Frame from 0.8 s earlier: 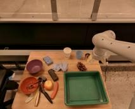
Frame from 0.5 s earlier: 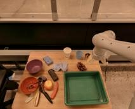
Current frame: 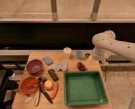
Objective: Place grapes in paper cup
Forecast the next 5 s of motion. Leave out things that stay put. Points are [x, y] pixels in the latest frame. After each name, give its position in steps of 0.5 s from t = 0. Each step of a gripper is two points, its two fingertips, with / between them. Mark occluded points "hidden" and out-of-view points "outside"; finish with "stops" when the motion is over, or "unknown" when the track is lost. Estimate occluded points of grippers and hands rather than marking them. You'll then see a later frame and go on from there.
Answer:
bunch of dark red grapes: [82, 67] [82, 67] [82, 67] [82, 67] [82, 67] [82, 67] [82, 67] [82, 67] [82, 67] [81, 67] [78, 62]
robot's right gripper: [89, 64]/[104, 65] [89, 64]/[104, 65] [88, 64]/[104, 65] [82, 63]/[96, 62] [77, 64]/[90, 61] [77, 64]/[90, 61] [75, 66]/[87, 63] [77, 67]/[88, 65] [78, 69]/[86, 68] [82, 68]/[83, 68] [82, 64]/[82, 64]

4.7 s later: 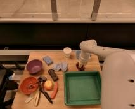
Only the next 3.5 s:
bunch of dark red grapes: [81, 67] [77, 59] [73, 51] [69, 46] [67, 47] [68, 48] [67, 50] [66, 57]
white paper cup: [67, 53] [67, 53] [67, 53] [67, 53] [67, 53] [68, 53] [67, 54] [66, 57]
robot's right gripper: [82, 67]/[83, 67] [81, 61]/[82, 61] [78, 50]/[79, 50] [71, 44]/[72, 44] [68, 46]/[70, 45] [65, 49]/[73, 45] [64, 48]/[74, 44] [65, 45]/[76, 40]

